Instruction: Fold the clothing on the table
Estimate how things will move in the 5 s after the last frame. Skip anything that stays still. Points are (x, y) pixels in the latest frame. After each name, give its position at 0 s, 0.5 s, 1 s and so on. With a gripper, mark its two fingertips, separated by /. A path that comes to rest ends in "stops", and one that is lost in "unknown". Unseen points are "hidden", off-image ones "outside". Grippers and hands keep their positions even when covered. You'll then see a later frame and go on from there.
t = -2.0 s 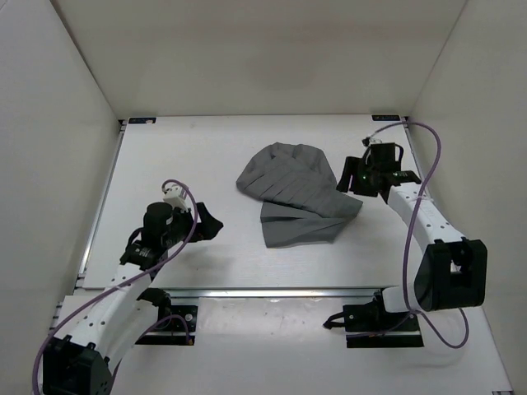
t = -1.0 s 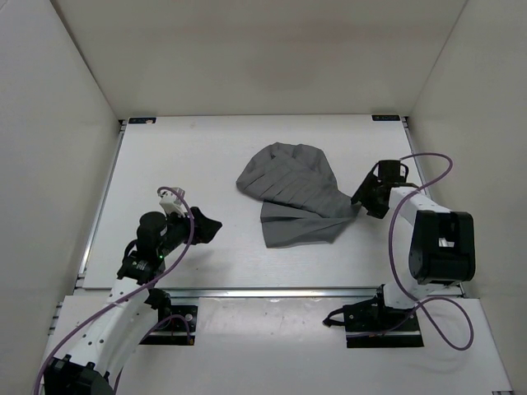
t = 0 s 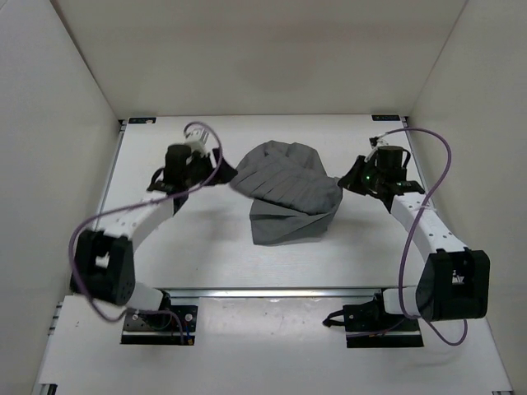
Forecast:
grey pleated skirt: (289, 193) (283, 197) (284, 200) (286, 201) (277, 227) (276, 234) (275, 235) (281, 154) (270, 121) (282, 158) (276, 185)
robot's left gripper: (221, 171)/(238, 171) (254, 149)/(268, 148) (272, 159)/(284, 160) (283, 157)/(284, 157) (244, 189)/(247, 189) (242, 199)/(252, 198) (250, 199)/(250, 199) (237, 115)/(239, 115) (209, 84)/(212, 85) (212, 93)/(214, 93) (213, 106)/(215, 106)
robot's right gripper: (340, 183)/(340, 183) (333, 211)/(333, 211) (334, 217)/(334, 217) (334, 219)/(334, 219) (339, 220)/(339, 220) (336, 221)/(336, 221) (335, 221)/(335, 221) (334, 131)/(334, 131) (350, 105)/(350, 105) (342, 83)/(342, 83) (338, 99)/(338, 99)

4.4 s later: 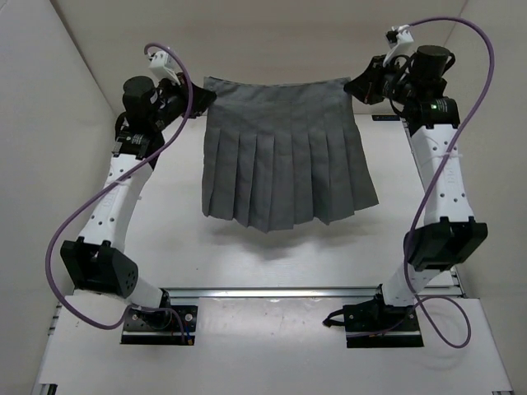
grey pleated skirt: (283, 154) (277, 181) (270, 208) (268, 218) (267, 221) (267, 217) (267, 217) (266, 217) (257, 220) (240, 229) (237, 235)
robot's left gripper: (211, 93)/(213, 93) (213, 92)/(215, 92) (218, 184)/(220, 185) (210, 210)/(212, 210) (203, 208)/(208, 206) (190, 198)/(201, 193) (189, 228)/(200, 223) (188, 237)/(200, 231) (194, 236)/(199, 234) stops
robot's right gripper: (346, 86)/(346, 86) (340, 85)/(340, 85) (328, 193)/(328, 193) (327, 208)/(327, 208) (310, 180)/(310, 180) (334, 179)/(341, 180) (336, 196)/(344, 197) (338, 200)/(338, 200) (283, 185)/(283, 185) (223, 226)/(223, 226) (204, 246)/(204, 246)

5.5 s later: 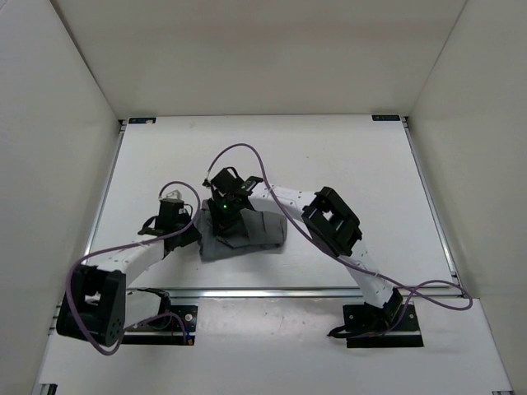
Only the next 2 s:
grey pleated skirt: (241, 230) (255, 225) (268, 221) stops
robot's left gripper: (197, 236)/(200, 234) (231, 223)/(232, 223) (234, 219)/(235, 218) (224, 221)/(230, 218) (200, 199)/(210, 195)
robot's right gripper: (218, 234)/(218, 234) (279, 214)/(279, 214) (237, 228)/(237, 228) (230, 236)/(230, 236) (231, 227)/(236, 224)

